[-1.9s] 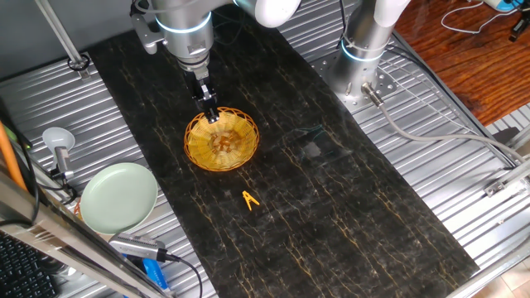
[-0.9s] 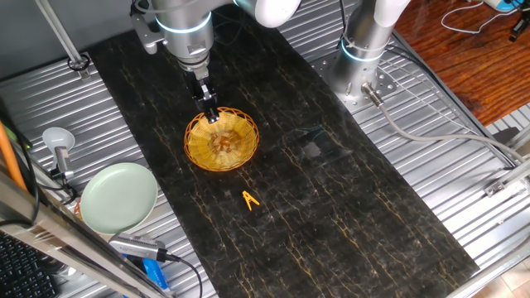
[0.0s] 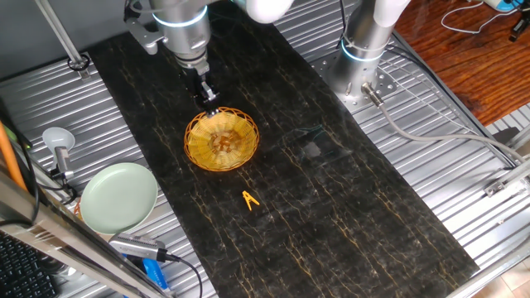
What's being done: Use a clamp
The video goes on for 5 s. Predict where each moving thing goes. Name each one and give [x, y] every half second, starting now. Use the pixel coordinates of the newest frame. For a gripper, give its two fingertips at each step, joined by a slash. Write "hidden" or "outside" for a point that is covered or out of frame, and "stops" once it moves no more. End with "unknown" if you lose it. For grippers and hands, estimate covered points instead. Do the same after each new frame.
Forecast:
gripper: [211, 116]/[198, 103] [205, 111]/[204, 110] [204, 118]/[204, 118] [203, 121]/[203, 121] [203, 121]/[203, 121] [204, 120]/[204, 120] [204, 120]/[204, 120] [204, 121]/[204, 121] [224, 144]/[224, 144] [228, 150]/[228, 150] [227, 151]/[227, 151]

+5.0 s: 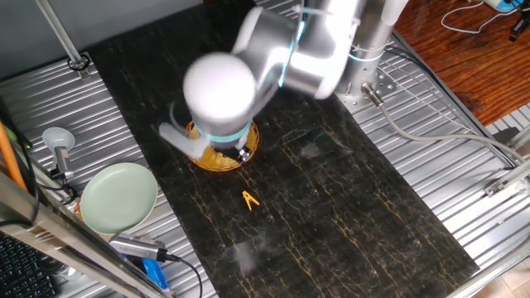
gripper: [227, 151]/[227, 151] [227, 152]/[227, 152] [228, 151]/[228, 151] [228, 151]/[228, 151] [233, 160]/[233, 160] [250, 198]/[250, 198] [263, 212]/[263, 212] [267, 211]/[260, 210] [265, 202]/[257, 203] [264, 198]/[250, 202] [259, 199]/[245, 204]

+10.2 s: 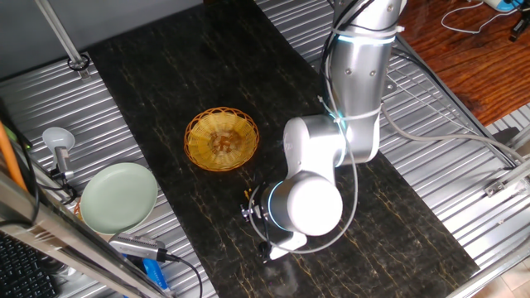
yellow plastic clamp: [251, 199] [250, 197] [249, 195] [247, 190] [246, 183] [244, 179] [241, 178] [238, 177] [236, 178] stops
gripper: [257, 204]/[253, 206] [256, 201]/[252, 203] [256, 199]/[252, 201] [253, 193]/[249, 195] [251, 189]/[247, 190] [250, 188]/[246, 188] [246, 184]/[242, 183] [239, 183]/[235, 182] [238, 183]/[234, 182] [234, 182]/[230, 180] [233, 183]/[229, 182]

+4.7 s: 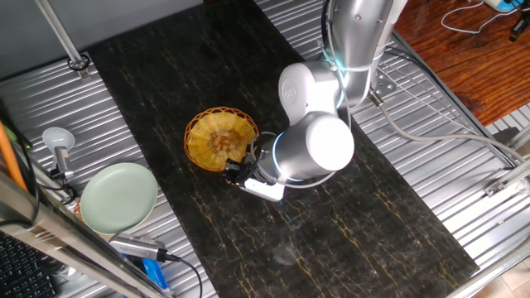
orange woven basket: [221, 139] [221, 139] [221, 139] [221, 138] [220, 137] [219, 137] [216, 139] [210, 142] stops
gripper: [234, 182]/[230, 180] [234, 183]/[230, 181] [233, 181]/[229, 179] [232, 178]/[228, 175] [231, 178]/[228, 175] [231, 177]/[228, 174] [231, 177]/[227, 174] [232, 177]/[226, 173] [238, 179]/[221, 169] [243, 186]/[225, 174] [239, 197]/[231, 192]

